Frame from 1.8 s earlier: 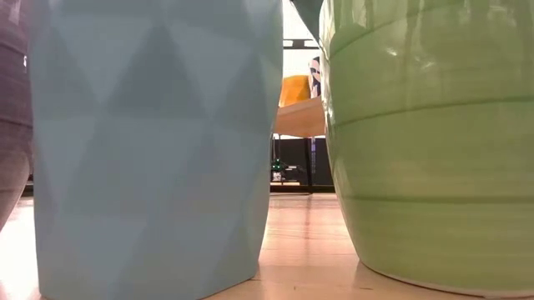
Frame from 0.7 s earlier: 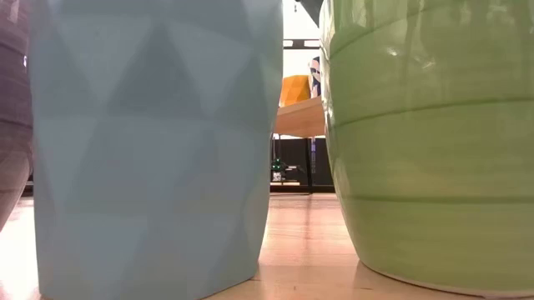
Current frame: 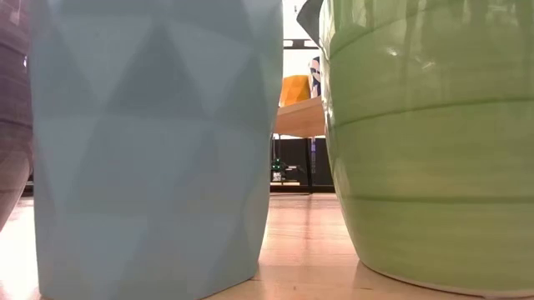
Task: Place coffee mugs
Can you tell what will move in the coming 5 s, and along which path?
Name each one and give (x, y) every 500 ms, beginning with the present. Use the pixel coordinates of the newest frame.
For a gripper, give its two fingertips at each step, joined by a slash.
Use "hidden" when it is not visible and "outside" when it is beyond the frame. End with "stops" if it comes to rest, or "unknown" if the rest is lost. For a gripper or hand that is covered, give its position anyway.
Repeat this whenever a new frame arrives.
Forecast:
left gripper: outside outside outside outside outside (304, 44)/(275, 48) (311, 58)/(302, 53) (326, 76)/(337, 62) (339, 81)/(349, 66) (343, 79)/(352, 65) (344, 76)/(352, 64)

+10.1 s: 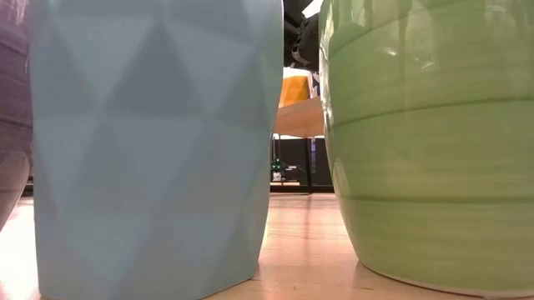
left gripper: (347, 73)/(354, 63) (347, 73)/(354, 63) (345, 75)/(353, 63) (342, 75)/(350, 61) (336, 70)/(345, 55) (326, 55)/(335, 40) outside outside outside outside outside

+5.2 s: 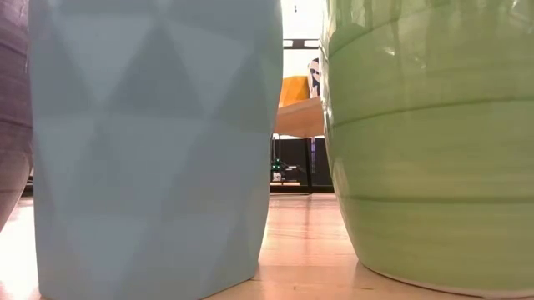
light green glazed mug: (461, 117) (461, 117) (461, 117) (432, 91) (391, 49) (360, 8) (372, 3) (385, 1) (406, 5) (433, 14) (460, 22)
right gripper: outside outside outside outside (508, 25)/(484, 17) outside outside outside outside outside (456, 1)/(449, 3)

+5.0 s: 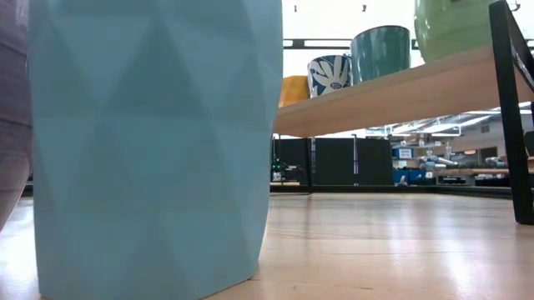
light green glazed mug: (460, 22) (463, 31) (467, 39) (469, 44) stops
right gripper: (456, 1)/(449, 3) (459, 14)/(450, 16) (462, 26)/(452, 28) (465, 33)/(452, 35) (470, 26)/(448, 33) (479, 0)/(449, 13) outside outside outside outside outside

